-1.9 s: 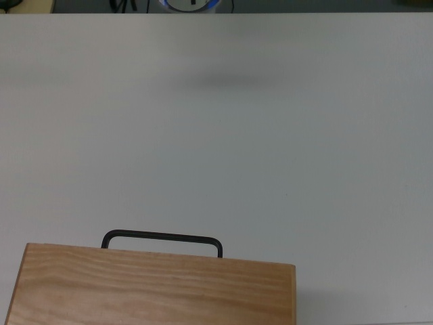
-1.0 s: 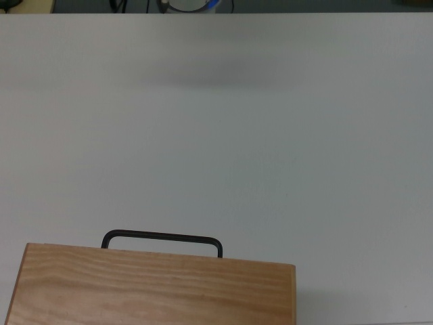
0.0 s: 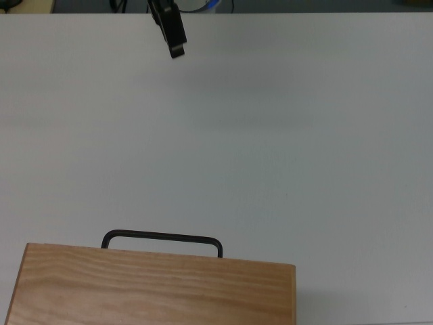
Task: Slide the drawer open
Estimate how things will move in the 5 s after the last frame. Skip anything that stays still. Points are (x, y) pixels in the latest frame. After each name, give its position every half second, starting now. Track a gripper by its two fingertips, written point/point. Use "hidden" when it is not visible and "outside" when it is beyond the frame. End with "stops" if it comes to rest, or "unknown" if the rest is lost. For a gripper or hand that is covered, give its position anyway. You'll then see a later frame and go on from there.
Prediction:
wooden drawer with black handle: (157, 324) (157, 324) (157, 324) (157, 324) (157, 324) (157, 323) (157, 320) (158, 315) (160, 298) (164, 275) (167, 254)
gripper: (160, 20)/(177, 55) (175, 97)/(179, 129) (164, 164)/(163, 191) (155, 214)/(152, 232) (163, 233)/(160, 243) (169, 241)/(167, 244) (169, 240)/(167, 243) (170, 231)/(168, 234) (172, 213)/(171, 217) (175, 191)/(174, 195) (179, 169)/(178, 172)

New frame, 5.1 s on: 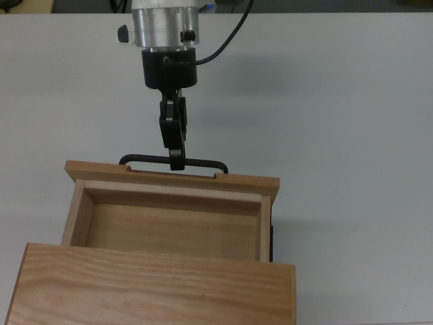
wooden drawer with black handle: (167, 249) (170, 223) (173, 207) (174, 195) (177, 182) stops
gripper: (179, 166)/(178, 169) (185, 154)/(184, 158) (186, 134)/(186, 139) (185, 114)/(184, 119) (184, 95)/(184, 100) (183, 76)/(182, 81) (180, 52)/(181, 61) (168, 23)/(184, 49) (155, 21)/(193, 44) (140, 23)/(188, 35) (138, 25)/(188, 30)

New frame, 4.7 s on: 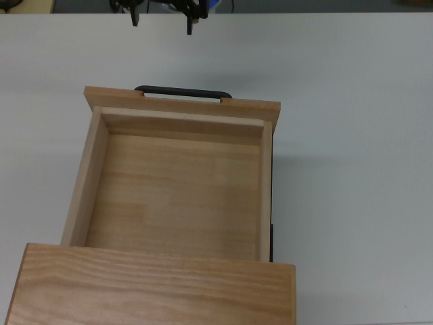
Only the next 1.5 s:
gripper: (139, 24)/(188, 31) (138, 26)/(188, 31) (139, 36)/(189, 40) (140, 35)/(190, 39)

